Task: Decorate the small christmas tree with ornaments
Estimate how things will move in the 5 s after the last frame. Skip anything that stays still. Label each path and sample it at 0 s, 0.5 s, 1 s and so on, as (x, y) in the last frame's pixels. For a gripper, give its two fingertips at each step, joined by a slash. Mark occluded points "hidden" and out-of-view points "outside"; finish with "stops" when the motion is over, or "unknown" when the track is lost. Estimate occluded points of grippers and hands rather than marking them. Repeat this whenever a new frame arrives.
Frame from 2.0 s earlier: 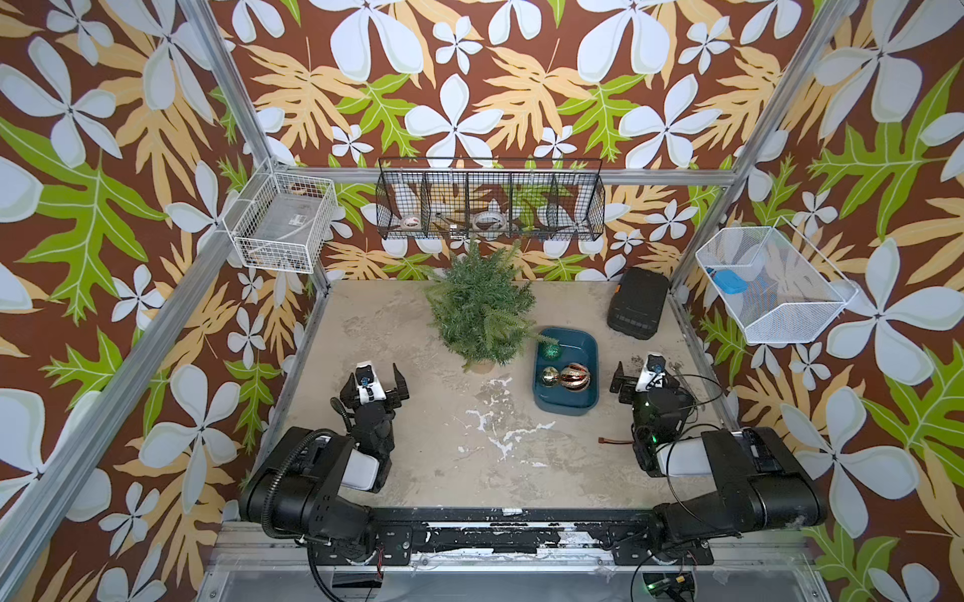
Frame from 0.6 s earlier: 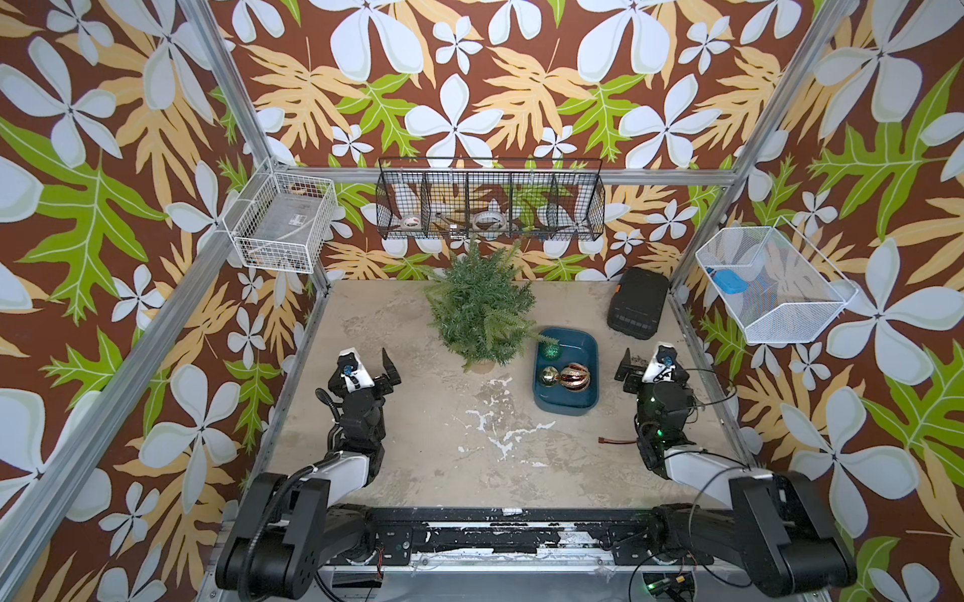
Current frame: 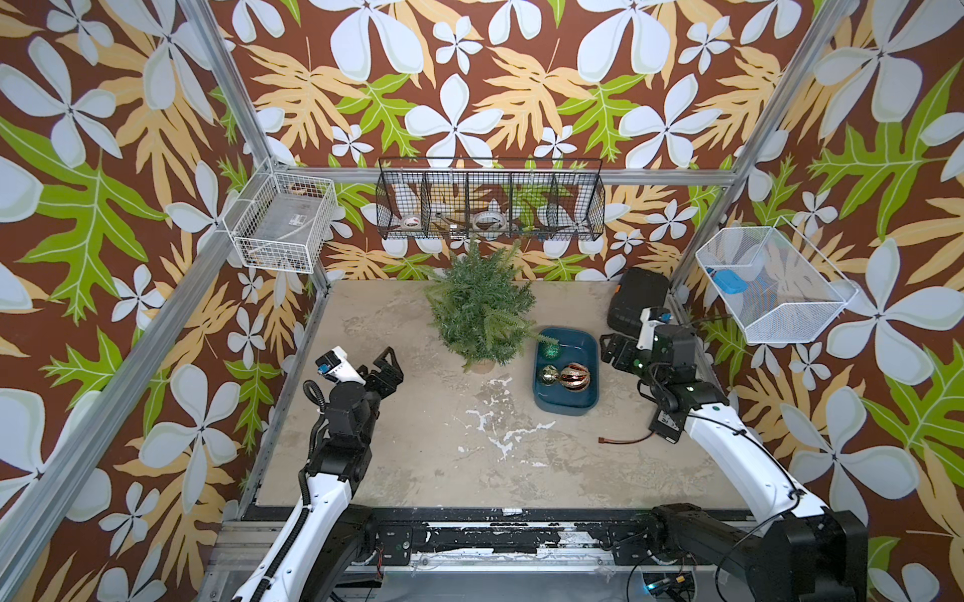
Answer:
red and gold striped ornament: (574, 376) (574, 376) (574, 376) (570, 376) (572, 375) (577, 353) (575, 333) (556, 325) (544, 326) stops
robot's left gripper: (365, 366)/(390, 349) (403, 389)/(426, 378) (409, 392)/(431, 381) (410, 394)/(431, 382) (411, 395)/(432, 382) (414, 392)/(434, 381) (429, 376)/(444, 373) (451, 362)/(459, 365) (491, 357)/(498, 362) (513, 358)/(518, 361) (517, 356)/(521, 359)
robot's right gripper: (603, 338)/(633, 348) (568, 364)/(595, 367) (563, 371)/(592, 374) (557, 374)/(585, 378) (558, 375)/(582, 378) (568, 347)/(594, 350) (564, 325)/(588, 328) (540, 320)/(562, 320) (528, 318)/(548, 319) stops

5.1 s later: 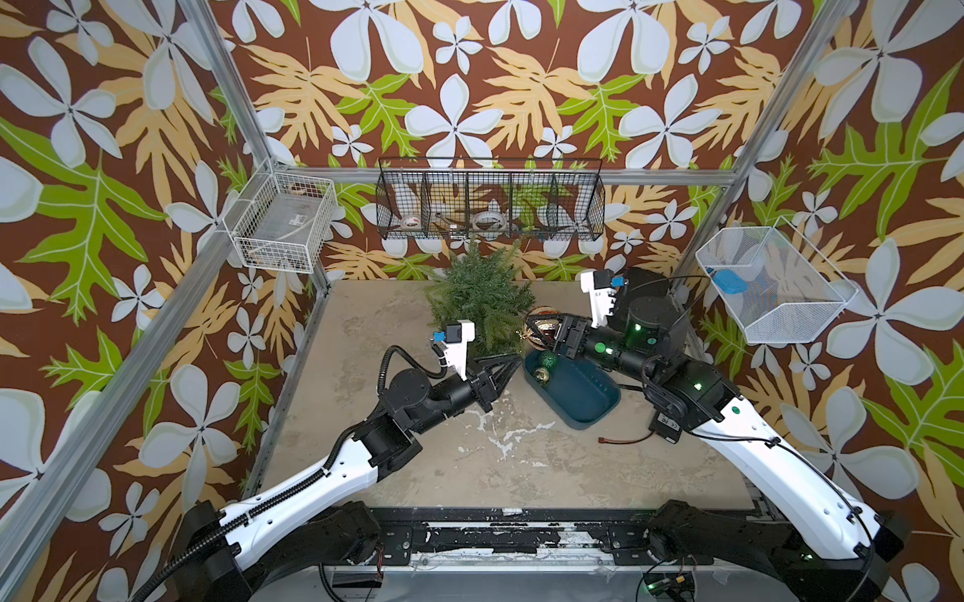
robot's left gripper: (517, 356)/(521, 358) (520, 355)/(521, 355) (515, 352)/(521, 355) (521, 353)/(521, 353) (516, 349)/(517, 349) (507, 340)/(508, 341) (505, 332)/(506, 332) (506, 329)/(507, 329) stops
robot's right gripper: (528, 320)/(546, 322) (529, 321)/(547, 323) (528, 323)/(546, 324) (529, 322)/(547, 324) (529, 323)/(547, 325) (523, 319)/(544, 321) (520, 312)/(542, 315) (521, 308)/(544, 311) (519, 309)/(542, 312) (518, 308)/(541, 311) (521, 300)/(544, 304)

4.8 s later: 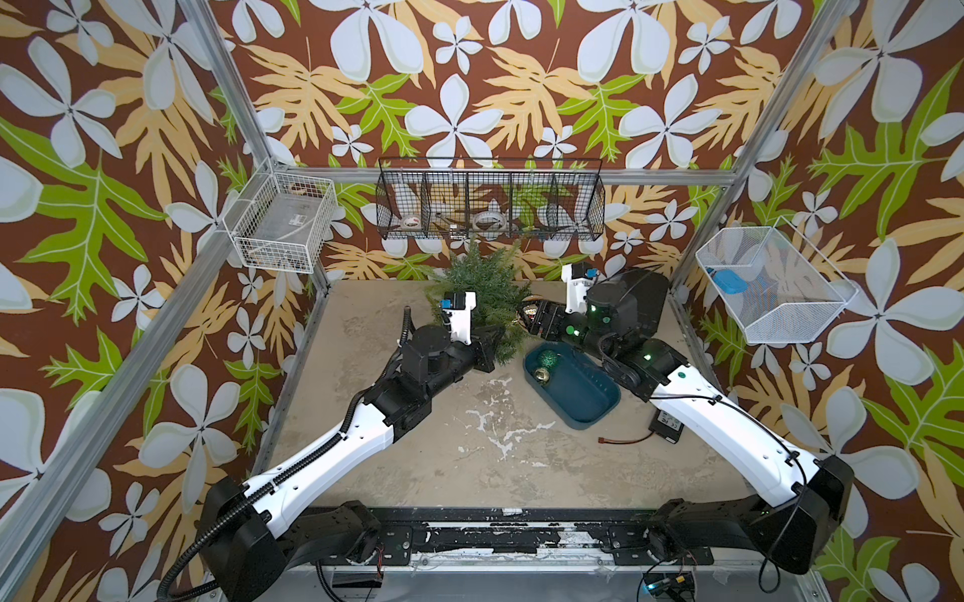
red and gold striped ornament: (535, 315) (536, 310) (536, 313) (536, 315) (539, 322) (515, 355) stops
robot's left gripper: (503, 327)/(504, 327) (504, 323)/(505, 324) (507, 326)/(508, 326) (507, 326)/(508, 326) (507, 330)/(508, 330) (509, 329)/(510, 329) (507, 329)/(513, 329) (498, 331)/(509, 333) (476, 337)/(494, 340) (441, 375)/(462, 378) (433, 406)/(453, 406)
robot's right gripper: (518, 305)/(542, 309) (523, 301)/(546, 306) (523, 306)/(546, 312) (523, 305)/(547, 311) (523, 314)/(546, 320) (528, 319)/(555, 326) (540, 322)/(566, 330) (548, 323)/(575, 331) (559, 336)/(586, 343) (554, 364)/(582, 369) (546, 366)/(573, 371)

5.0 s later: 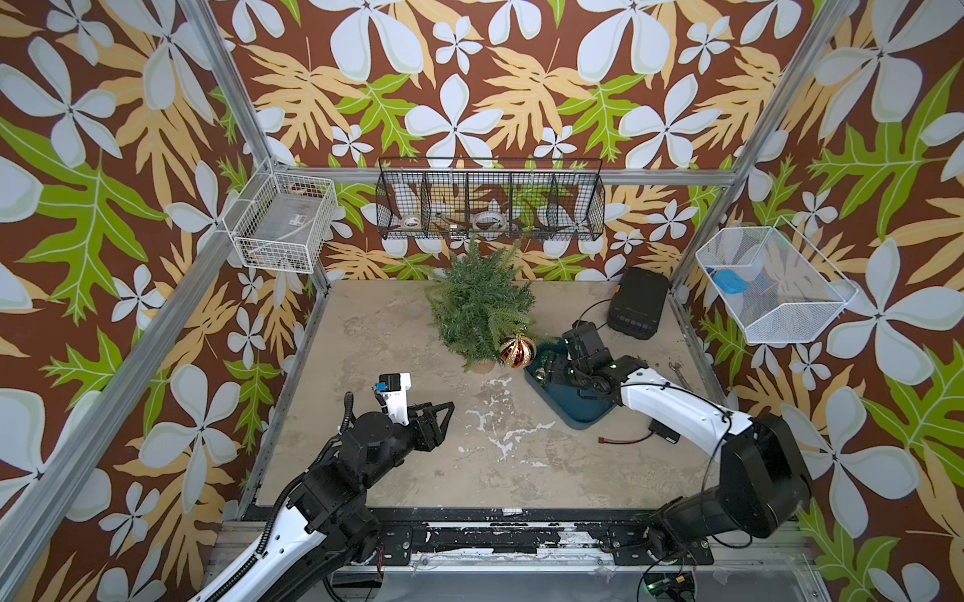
green glitter ornament: (548, 360) hidden hidden (550, 361) (552, 360) (565, 348) (580, 328) (572, 313) (520, 310) (490, 299) (499, 274)
robot's left gripper: (433, 406)/(453, 406) (433, 409)/(453, 408) (434, 410)/(453, 410) (437, 410)/(456, 409) (438, 410)/(457, 409) (439, 405)/(458, 405) (445, 392)/(464, 393) (463, 380)/(477, 384) (438, 377)/(454, 377) (445, 357)/(457, 358) (460, 331)/(474, 334)
robot's right gripper: (546, 366)/(573, 371) (539, 356)/(564, 359) (545, 360)/(570, 362) (551, 360)/(576, 363) (552, 363)/(575, 366) (555, 353)/(577, 356) (570, 330)/(591, 336) (565, 317)/(582, 320) (513, 317)/(529, 317) (482, 304)/(498, 305) (491, 279)/(509, 281)

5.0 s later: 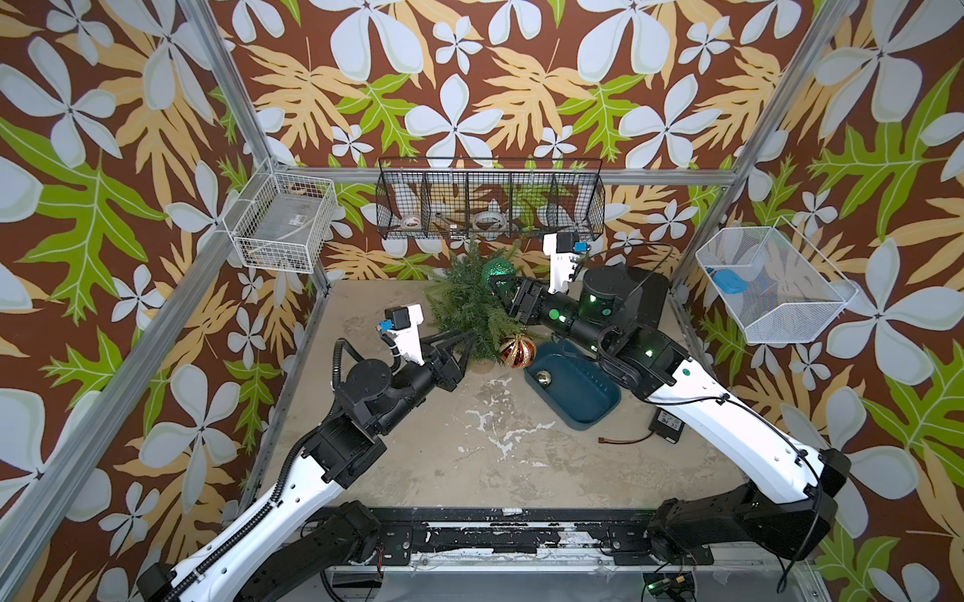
green glitter ornament: (499, 274) (500, 275) (501, 278) (503, 278) (510, 276) (517, 274) (519, 272) (517, 265) (512, 266) (479, 283) (468, 282)
robot's left gripper: (460, 331)/(474, 334) (486, 312)/(496, 315) (496, 307)/(503, 309) (500, 304)/(505, 305) (502, 303)/(503, 303) (500, 303)/(501, 303) (500, 304)/(501, 304) (503, 292)/(504, 292) (502, 295)/(503, 295) (475, 310)/(476, 311) (454, 316)/(455, 316)
robot's right gripper: (491, 279)/(509, 281) (492, 280)/(507, 283) (492, 282)/(507, 284) (496, 282)/(511, 284) (500, 282)/(514, 285) (513, 276)/(529, 280) (512, 277)/(528, 282) (510, 266)/(525, 271) (507, 267)/(522, 273) (475, 283)/(490, 287) (460, 286)/(476, 289)

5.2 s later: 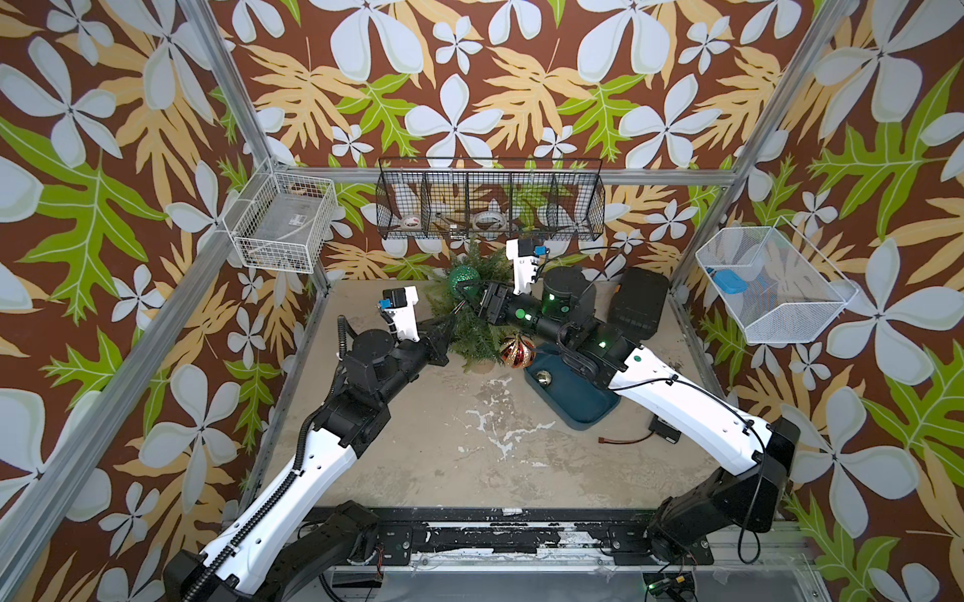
green glitter ornament: (464, 281) (464, 286) (472, 288) (470, 290) (472, 283) (472, 278) (471, 278) (469, 279) (478, 289) (483, 315) (485, 319)
robot's left gripper: (453, 316)/(454, 316) (457, 317)/(458, 317) (465, 319)/(466, 319) (467, 316)/(468, 316) (469, 313)/(470, 313) (468, 311)/(469, 311) (463, 307)/(464, 307) (465, 304)/(466, 304) stops
robot's right gripper: (458, 285)/(474, 287) (458, 290)/(475, 292) (467, 291)/(484, 293) (463, 294)/(481, 296) (465, 288)/(483, 289) (463, 284)/(482, 285) (463, 285)/(482, 286) (462, 283)/(481, 284) (472, 289)/(493, 291) (481, 290)/(506, 292) (492, 295)/(516, 298)

